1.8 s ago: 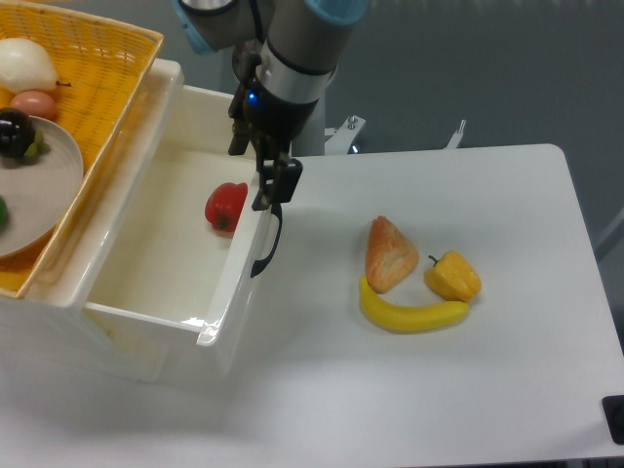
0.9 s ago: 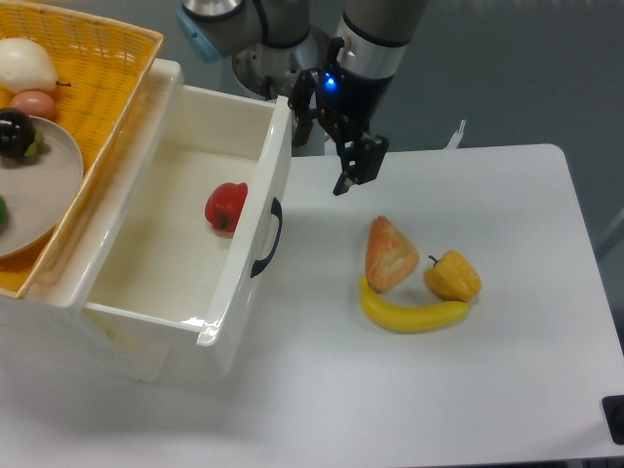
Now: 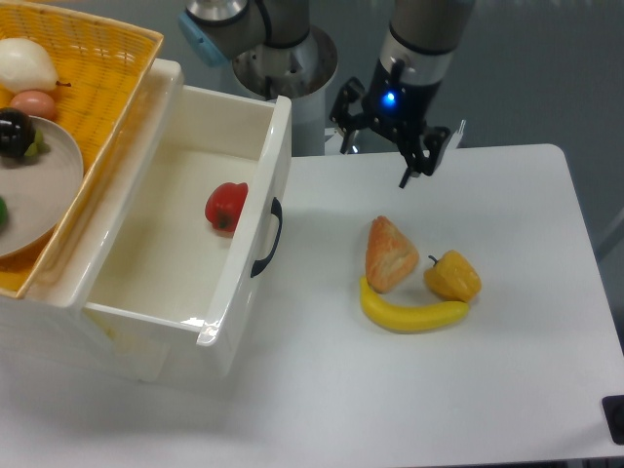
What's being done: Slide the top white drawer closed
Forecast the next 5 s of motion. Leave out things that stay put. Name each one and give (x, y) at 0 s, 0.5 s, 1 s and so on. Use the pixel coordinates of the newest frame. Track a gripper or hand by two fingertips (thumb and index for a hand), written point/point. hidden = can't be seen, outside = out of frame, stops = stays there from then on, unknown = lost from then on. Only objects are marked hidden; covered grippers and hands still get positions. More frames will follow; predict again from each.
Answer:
white drawer with black handle: (191, 224) (191, 224) (191, 224) (191, 224) (191, 224) (191, 224) (191, 224) (191, 224) (188, 223) (181, 221) (172, 219)
red bell pepper: (227, 207) (227, 207) (227, 207) (227, 207) (227, 207) (227, 207) (227, 207) (227, 207) (224, 205) (213, 202) (198, 198)
gripper: (399, 180)/(344, 148) (408, 212)/(354, 188) (395, 256)/(343, 236) (382, 278)/(331, 259) (361, 292)/(313, 271) (345, 293)/(299, 271) (336, 294)/(290, 270) (328, 295)/(282, 271) (321, 295)/(275, 270) (316, 291)/(269, 266) (303, 287)/(255, 260)

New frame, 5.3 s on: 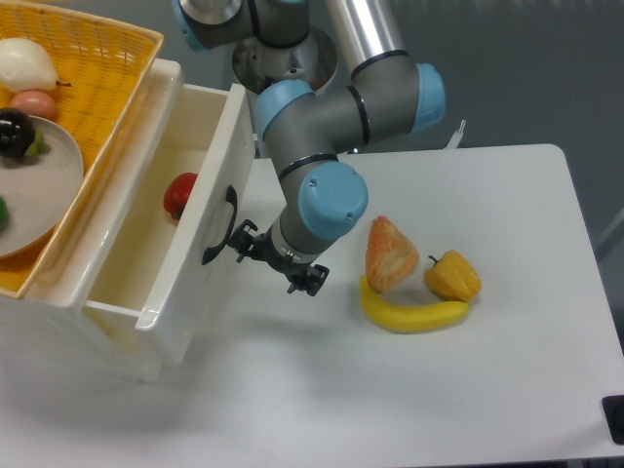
white drawer with black handle: (165, 217) (156, 215) (149, 214) (145, 213) (141, 212) stops
red bell pepper: (185, 196) (168, 192) (158, 190) (153, 189) hidden hidden hidden hidden hidden hidden hidden
human hand: outside outside outside outside outside outside outside outside outside (131, 427)/(129, 390) (166, 268)/(166, 232)
gripper: (288, 286)/(241, 257) (270, 283)/(223, 253) (257, 277)/(210, 246) (247, 277)/(201, 245) (242, 274)/(196, 242) (237, 272)/(191, 239) (233, 273)/(187, 239) (272, 277)/(222, 245) (326, 273)/(275, 239) (381, 225)/(334, 189) (439, 178)/(400, 137)

